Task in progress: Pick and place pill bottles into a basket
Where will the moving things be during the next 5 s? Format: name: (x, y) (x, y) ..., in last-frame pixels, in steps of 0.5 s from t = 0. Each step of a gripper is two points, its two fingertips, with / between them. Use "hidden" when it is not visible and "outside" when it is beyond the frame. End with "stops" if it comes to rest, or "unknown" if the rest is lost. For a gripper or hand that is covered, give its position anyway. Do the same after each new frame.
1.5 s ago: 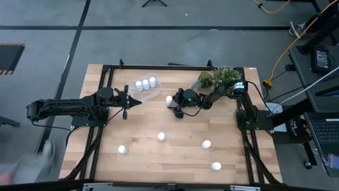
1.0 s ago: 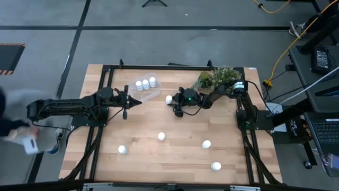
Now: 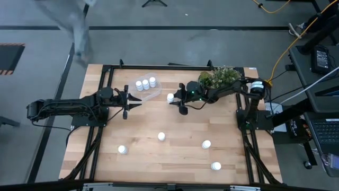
white pill bottle: (170, 98) (169, 97) (167, 95) (166, 95) (166, 95) (166, 95) (166, 94) (165, 95) (158, 92) (146, 88) (136, 85)
robot's left gripper: (142, 101)/(142, 104) (142, 97)/(142, 104) (143, 93)/(145, 100) (155, 93)/(156, 100) (160, 89)/(162, 97) (165, 89)/(166, 97) (167, 89)/(168, 96) (167, 91)/(167, 96) (160, 88)/(160, 94) (143, 81)/(145, 86) (135, 80)/(138, 84)
robot's right gripper: (170, 103)/(170, 98) (171, 102)/(171, 97) (168, 101)/(167, 96) (166, 100)/(165, 95) (166, 102)/(165, 96) (165, 101)/(165, 96) (166, 101)/(165, 96) (166, 102)/(165, 95) (167, 101)/(166, 94) (169, 96)/(169, 95) (170, 96)/(170, 96)

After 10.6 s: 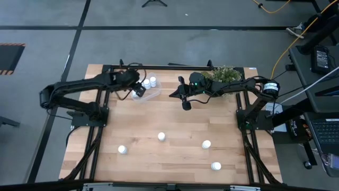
robot's left gripper: (136, 81)/(141, 84) (138, 80)/(143, 84) (139, 81)/(143, 85) (139, 82)/(143, 85) (139, 81)/(143, 85) (137, 80)/(144, 85) (135, 84)/(143, 87) (134, 86)/(141, 89) stops

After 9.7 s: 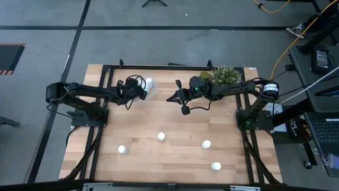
robot's left gripper: (135, 83)/(140, 85) (134, 84)/(139, 86) (133, 85)/(138, 87) (135, 86)/(140, 88) (135, 86)/(140, 88) (134, 86)/(141, 88) (137, 84)/(143, 87) (144, 80)/(150, 84) (148, 87)/(152, 92) (143, 108)/(144, 111) (145, 119)/(145, 120)
robot's right gripper: (167, 101)/(167, 101) (167, 101)/(167, 101) (167, 101)/(167, 101) (167, 101)/(167, 100) (167, 101)/(167, 100) (167, 101)/(167, 100) (167, 101)/(167, 100) (167, 101)/(167, 100) (167, 102)/(167, 101) (169, 114)/(169, 113) (175, 126)/(175, 126)

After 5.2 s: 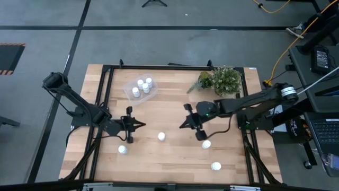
robot's right gripper: (181, 128)/(180, 128) (199, 129)/(199, 129) (211, 136)/(211, 136) (218, 144)/(218, 144) (218, 143)/(218, 142) (217, 141)/(217, 140) (216, 142)/(216, 140) (215, 145)/(214, 140) (215, 146)/(213, 137) (214, 147)/(212, 137) (211, 147)/(209, 138)

